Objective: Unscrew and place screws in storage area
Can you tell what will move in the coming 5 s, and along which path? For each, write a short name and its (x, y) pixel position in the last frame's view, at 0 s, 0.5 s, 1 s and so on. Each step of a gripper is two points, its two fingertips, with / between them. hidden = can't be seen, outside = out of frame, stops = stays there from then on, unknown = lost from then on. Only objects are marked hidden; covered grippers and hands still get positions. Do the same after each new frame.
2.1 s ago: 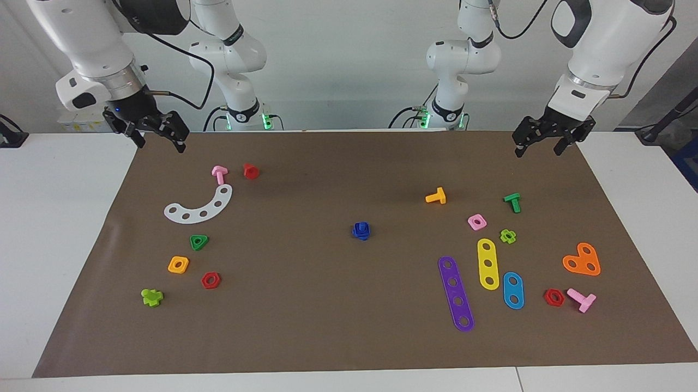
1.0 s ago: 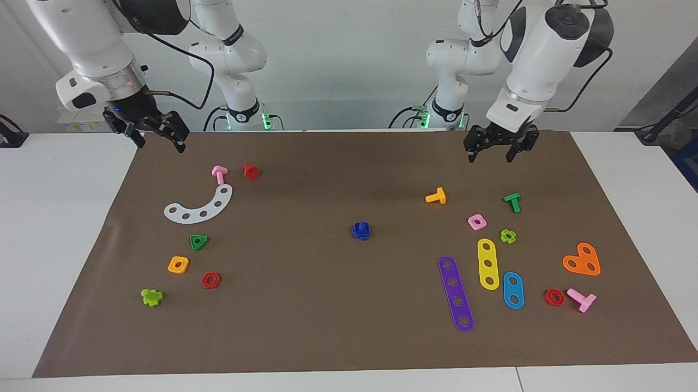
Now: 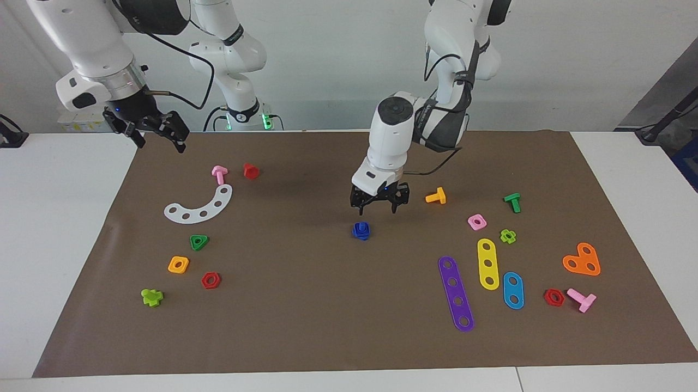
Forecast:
robot's left gripper: (362, 211)/(392, 210) (353, 227)/(381, 225) (352, 231)/(378, 229) (351, 230)/(376, 228) (349, 228)/(373, 227) (350, 229)/(372, 228) stops

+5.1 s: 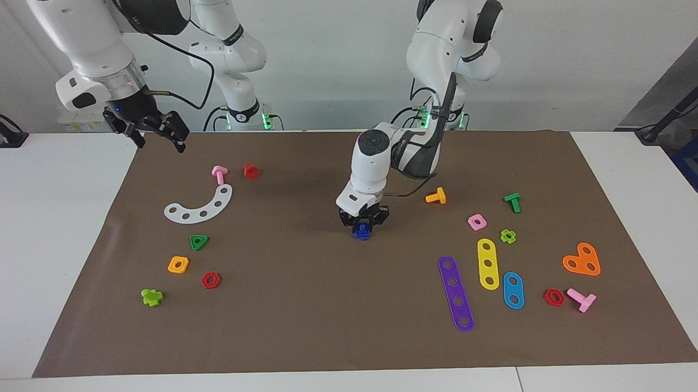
blue nut: (362, 229) (362, 228) (362, 227) (366, 227) (389, 232) (429, 234) (441, 235) stops
robot's left gripper: (353, 230)/(367, 229) (354, 229)/(368, 229) (354, 228)/(369, 227) (354, 227)/(369, 225) (378, 233)/(394, 231) (424, 232)/(440, 233) (436, 231)/(455, 233) (467, 214)/(500, 217) (509, 166)/(544, 167) (516, 144)/(552, 145) (517, 146)/(554, 147)
robot's right gripper: (144, 145)/(181, 150) (144, 145)/(181, 150) (144, 145)/(181, 150) (144, 145)/(181, 150) (144, 145)/(181, 150) (144, 145)/(181, 150) (144, 145)/(181, 150) (144, 145)/(182, 150) (207, 163)/(245, 165) (310, 210)/(343, 213) (342, 221)/(372, 222)

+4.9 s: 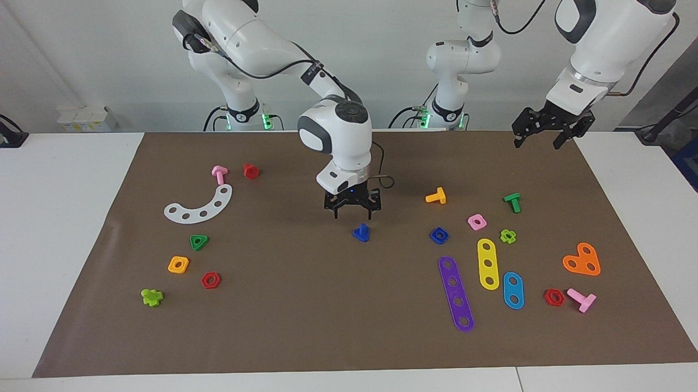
blue screw: (361, 233) (361, 233) (361, 233) (361, 233) (358, 235) (330, 237) (271, 237) (231, 239) stops
robot's left gripper: (517, 145)/(554, 146) (520, 148)/(557, 150) (527, 151)/(566, 153) (527, 156)/(566, 158) (523, 153)/(561, 155) (523, 156)/(561, 159) (528, 161)/(567, 163) (529, 161)/(567, 163) (528, 161)/(566, 162) (522, 157)/(558, 159) (523, 157)/(560, 159)
robot's right gripper: (337, 217)/(367, 218) (348, 227)/(372, 227) (354, 230)/(372, 229) (357, 231)/(371, 230) (357, 233)/(363, 233) (333, 233)/(340, 233) (263, 234)/(270, 235) (226, 236)/(233, 236) (228, 235)/(238, 235) (197, 224)/(230, 226) (144, 164)/(181, 171)

